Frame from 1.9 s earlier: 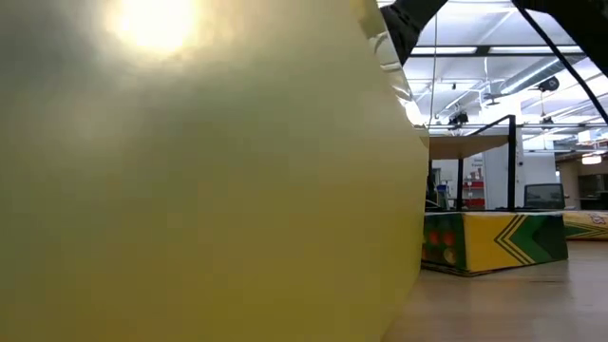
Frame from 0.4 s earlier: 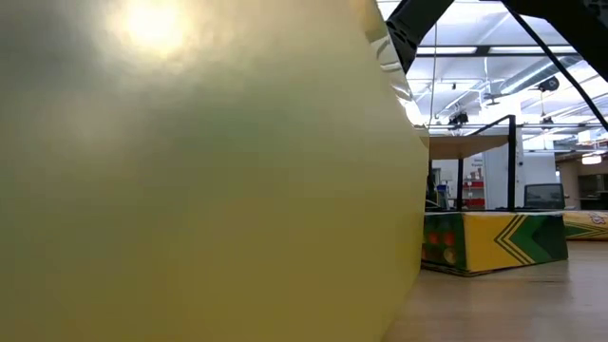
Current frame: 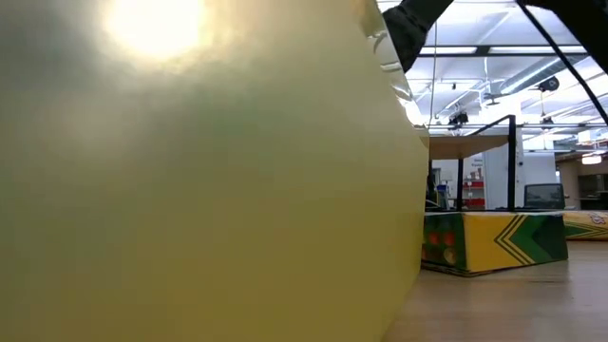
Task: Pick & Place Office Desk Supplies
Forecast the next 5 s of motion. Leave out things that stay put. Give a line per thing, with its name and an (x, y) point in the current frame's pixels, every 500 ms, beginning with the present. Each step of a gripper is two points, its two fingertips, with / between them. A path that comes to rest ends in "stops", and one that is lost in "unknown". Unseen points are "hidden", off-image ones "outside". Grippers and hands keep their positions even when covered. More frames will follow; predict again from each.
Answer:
robot's left gripper: (168, 94)/(150, 86) (168, 95)/(149, 87) (163, 105)/(144, 98) (163, 106)/(144, 99) (162, 107)/(143, 100) (154, 117)/(145, 100) (128, 157)/(128, 144) (115, 198)/(118, 191) (114, 220)/(114, 219) (118, 218)/(118, 218) (143, 180)/(143, 180)
robot's right gripper: (147, 155)/(158, 159) (239, 112)/(244, 117) (305, 109)/(306, 115) (300, 101)/(301, 105) (294, 90)/(295, 96) stops

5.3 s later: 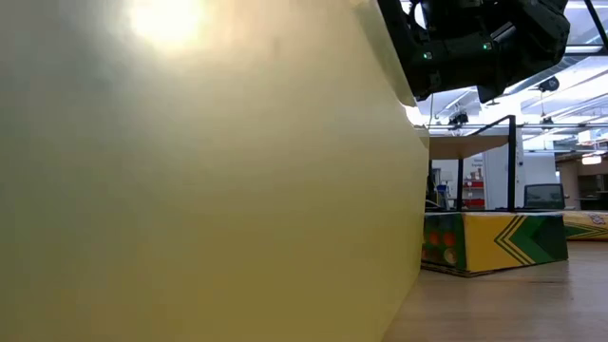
robot's left gripper: (162, 135)/(162, 134) (122, 81)/(122, 80) (74, 19)/(74, 17) outside outside outside outside outside outside outside outside

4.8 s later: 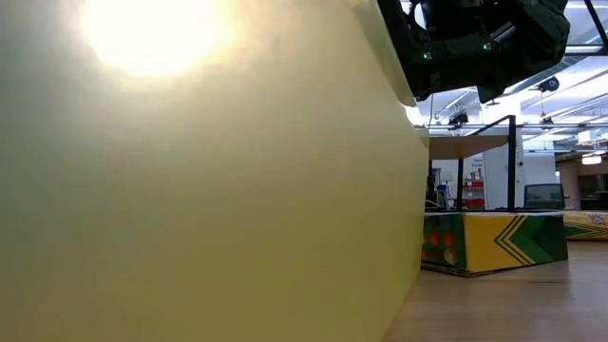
robot's left gripper: outside outside outside (192, 11)/(185, 0) outside (156, 10)/outside (156, 11)/outside (155, 18)/(143, 7) (154, 21)/(142, 10) (151, 38)/(139, 30) (151, 39)/(139, 30)
robot's right gripper: (294, 92)/(295, 97) (294, 92)/(295, 97) (294, 92)/(295, 97) (294, 92)/(295, 97) (294, 92)/(295, 97) (294, 92)/(295, 97) (294, 92)/(295, 97) (291, 75)/(292, 83) (327, 35)/(327, 49) outside outside

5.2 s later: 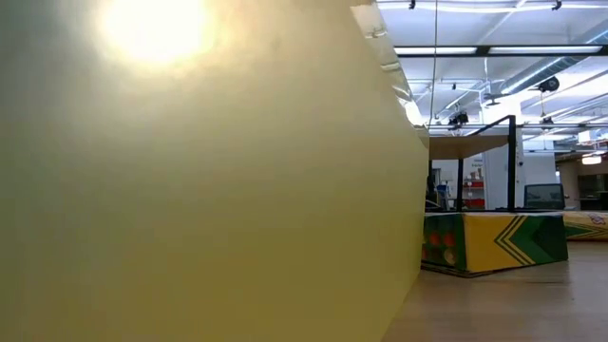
robot's left gripper: (149, 47)/(136, 40) (147, 54)/(134, 49) (146, 57)/(133, 52) (146, 58)/(133, 54) (144, 67)/(130, 63) stops

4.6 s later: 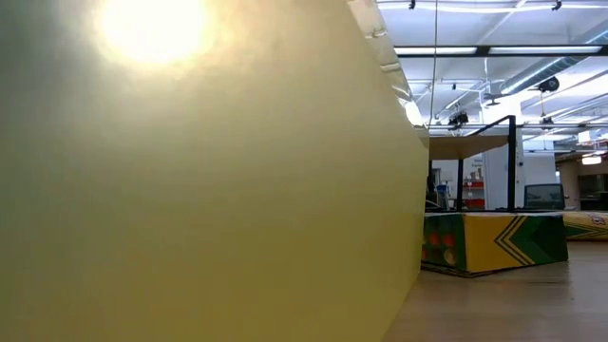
robot's right gripper: outside outside (434, 15)/(434, 15) outside (196, 0)/(196, 0) (93, 39)/(93, 39) outside outside outside outside outside

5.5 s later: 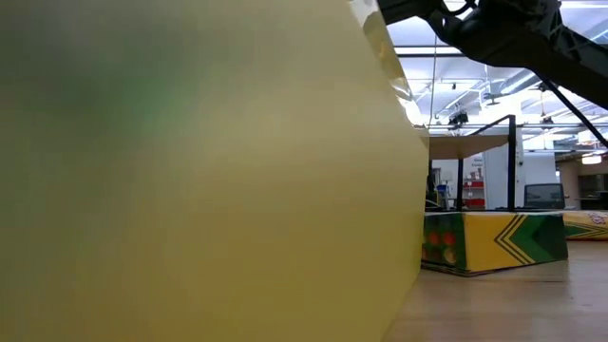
robot's right gripper: (38, 206)/(38, 206) (55, 217)/(57, 217) (38, 212)/(60, 213) (75, 116)/(93, 124) (112, 50)/(124, 60) (189, 28)/(196, 39) (347, 45)/(345, 55) (428, 58)/(423, 66) (444, 72)/(439, 79) (436, 47)/(432, 56) (432, 30)/(428, 40)

